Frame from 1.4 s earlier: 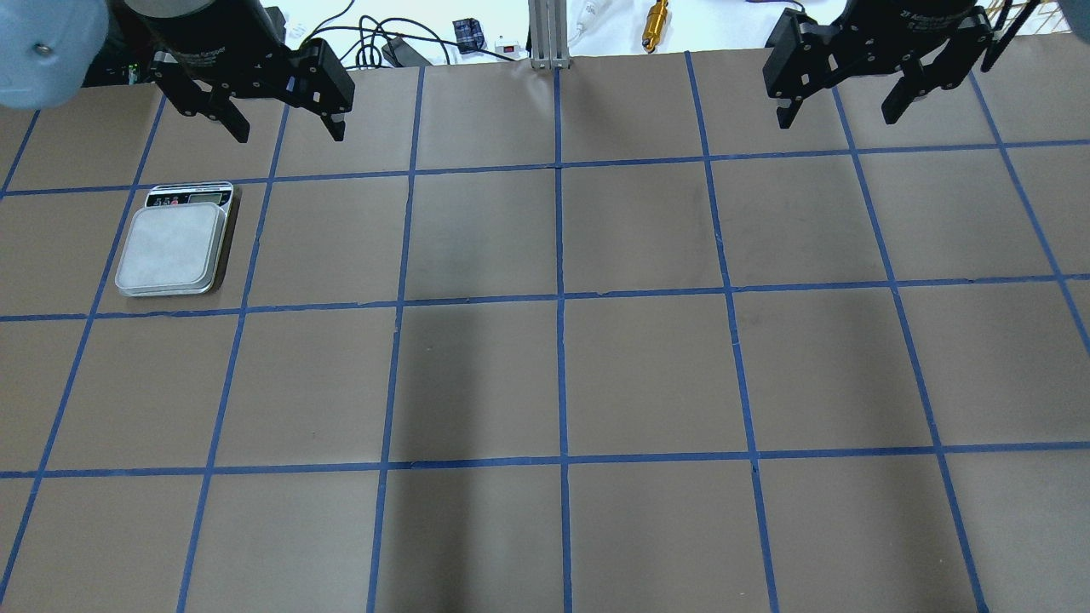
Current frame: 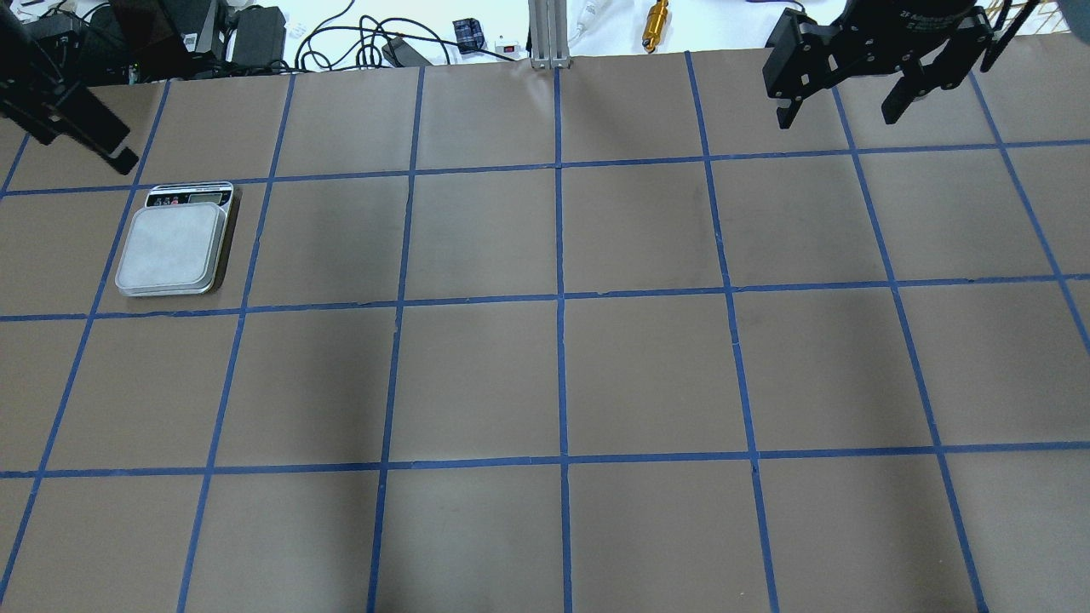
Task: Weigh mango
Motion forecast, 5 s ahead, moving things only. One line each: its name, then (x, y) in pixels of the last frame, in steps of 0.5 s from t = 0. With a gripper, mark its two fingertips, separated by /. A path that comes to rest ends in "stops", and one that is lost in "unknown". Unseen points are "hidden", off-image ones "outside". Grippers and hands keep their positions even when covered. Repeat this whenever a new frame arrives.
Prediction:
red-yellow mango: hidden hidden hidden hidden hidden hidden hidden hidden hidden (0, 237) (61, 212)
left gripper: (48, 141)/(129, 170) outside outside outside outside outside outside outside outside outside (89, 226)/(89, 174)

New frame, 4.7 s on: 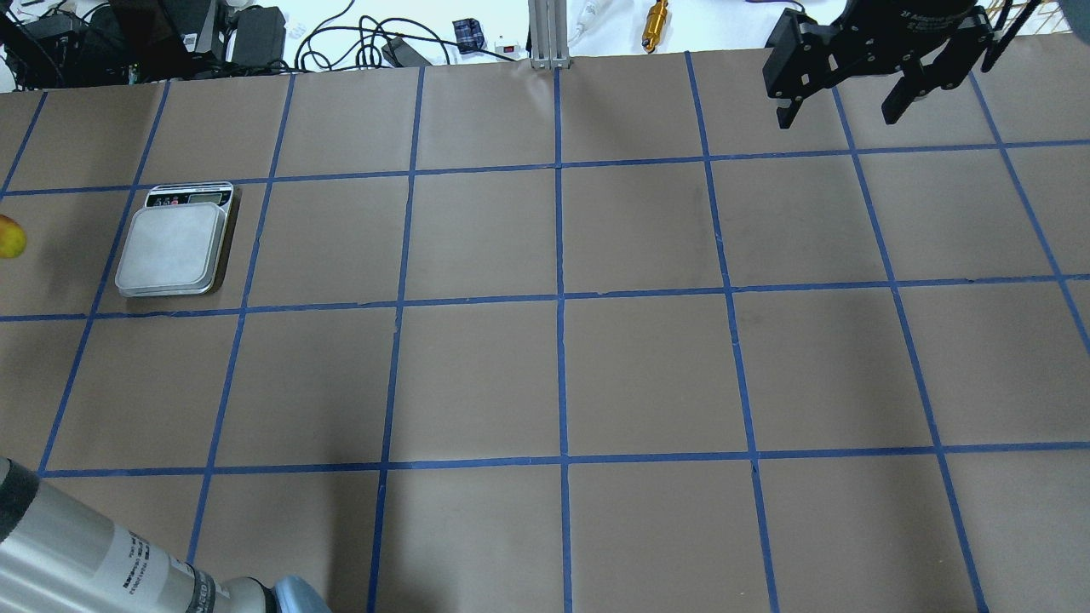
red-yellow mango: (0, 237) (100, 201) (152, 211) (158, 220) stops
left gripper: outside (97, 228)/(96, 175) (153, 240)/(146, 186) (162, 248)/(155, 193) (128, 241)/(125, 185) (87, 232)/(89, 173) (72, 227)/(77, 180) (76, 226)/(85, 199) (96, 221)/(117, 210) (159, 209)/(209, 200) (221, 196)/(301, 190)

